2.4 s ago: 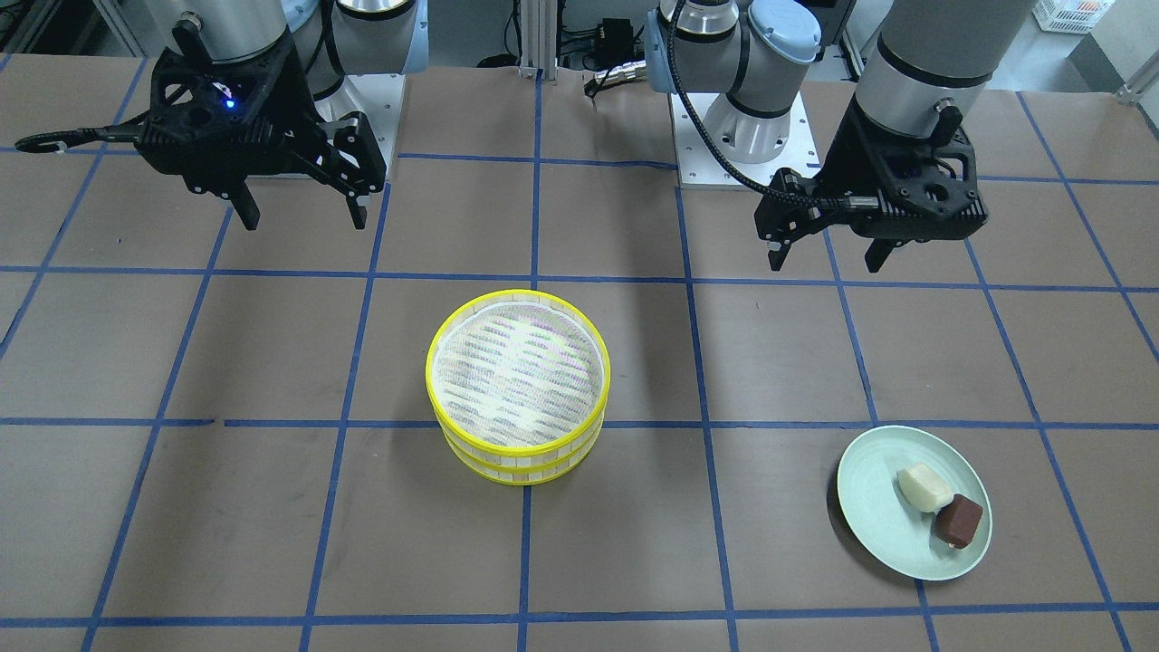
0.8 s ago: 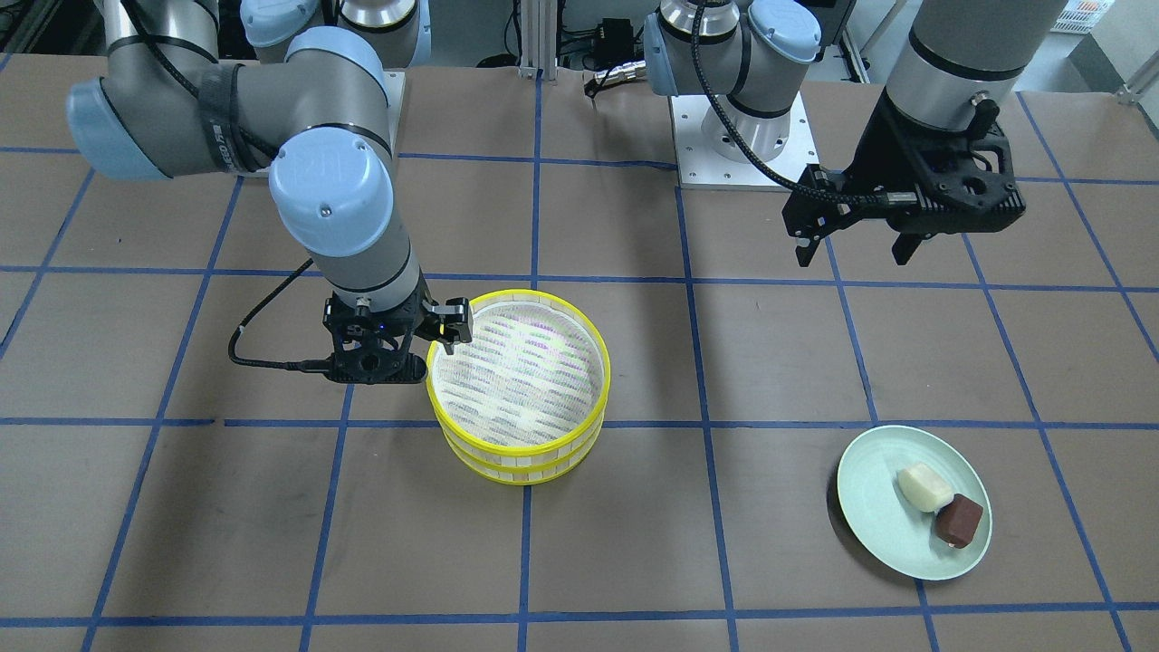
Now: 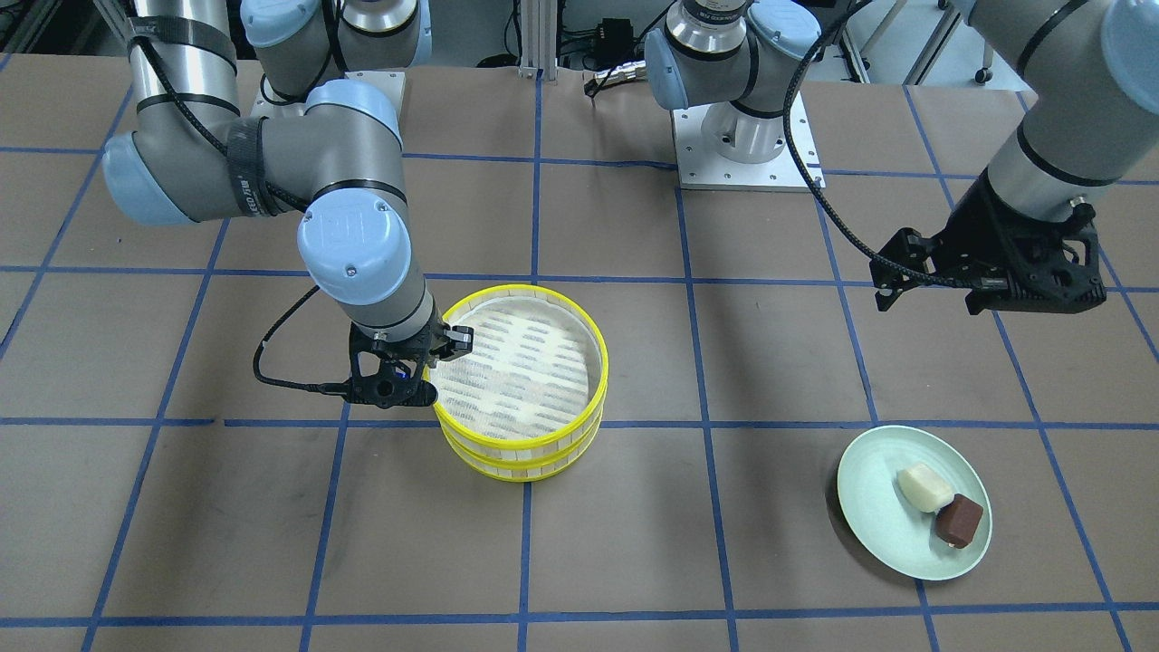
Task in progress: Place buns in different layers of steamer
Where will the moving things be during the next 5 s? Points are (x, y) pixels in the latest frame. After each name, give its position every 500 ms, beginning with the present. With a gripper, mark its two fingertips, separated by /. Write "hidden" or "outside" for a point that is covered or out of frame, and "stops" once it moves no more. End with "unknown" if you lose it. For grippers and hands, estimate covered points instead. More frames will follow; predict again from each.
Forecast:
yellow-rimmed steamer layer: (520, 373) (455, 311) (390, 249) (346, 216) (321, 209) (297, 203) stops
white bun: (924, 485) (924, 485) (924, 485) (924, 486) (926, 488) (927, 489) (927, 490) (903, 490) (838, 486) (772, 482) (728, 480)
robot's left gripper: (962, 310)/(880, 307) (969, 388)/(891, 381) (980, 462)/(903, 447) (977, 483)/(912, 474) (976, 479)/(913, 485) (957, 485)/(893, 495) (946, 485)/(890, 494) (927, 489)/(914, 491) (925, 496)/(918, 497) (840, 494)/(835, 495) (683, 459)/(678, 459)
robot's right gripper: (433, 358)/(423, 358) (405, 303)/(398, 303) (328, 219)/(320, 219) (206, 187)/(199, 187) (194, 181)/(186, 180) stops

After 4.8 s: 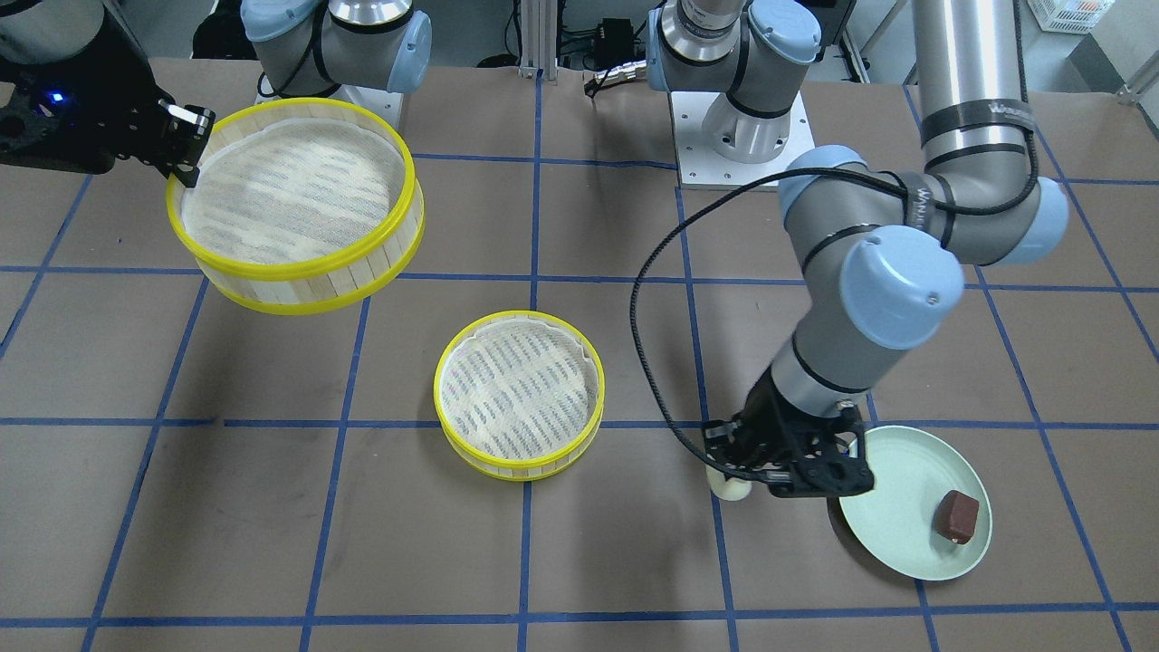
yellow-rimmed steamer layer: (295, 205) (295, 205) (295, 205) (304, 215) (322, 235) (340, 256) (396, 295) (465, 341) (517, 375) stops
white bun: (728, 480) hidden hidden hidden hidden (561, 411) hidden hidden hidden hidden hidden
robot's left gripper: (736, 474)/(731, 474) (598, 426)/(592, 425) (539, 389)/(522, 387) (563, 376)/(501, 368) (575, 379)/(504, 370) (711, 422)/(637, 417) (889, 447)/(810, 434) (986, 468)/(910, 442) (1018, 504)/(946, 468) (1004, 528)/(935, 492) (987, 537)/(922, 503)
robot's right gripper: (193, 180)/(185, 179) (192, 181)/(185, 180) (192, 179)/(184, 179) (193, 178)/(186, 177) (195, 178)/(188, 177) (219, 221)/(211, 221) (364, 329)/(357, 329) (416, 360)/(410, 360) (424, 362)/(418, 362) stops

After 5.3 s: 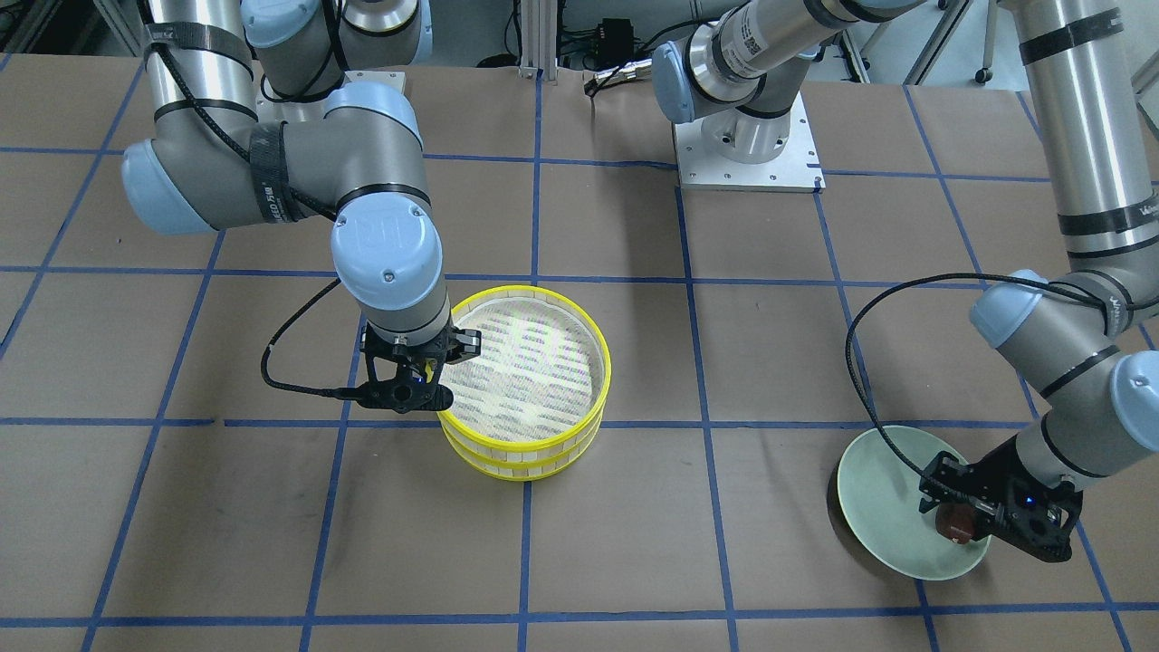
brown bun: (956, 516) (960, 518) (956, 518) (845, 491) (699, 440) (548, 383) (504, 394) (477, 400) stops
robot's left gripper: (974, 535)/(920, 507) (953, 528)/(938, 520) (961, 527)/(950, 522) (879, 507)/(869, 505) (702, 452)/(692, 451) (542, 368)/(532, 366) (537, 349)/(502, 344) (574, 352)/(498, 341) (714, 335)/(631, 325) (864, 273)/(768, 267) (879, 250)/(786, 244)
robot's right gripper: (432, 361)/(426, 361) (439, 356)/(431, 356) (449, 327)/(384, 326) (402, 250)/(311, 245) (372, 228)/(276, 224) (380, 227)/(282, 227) stops

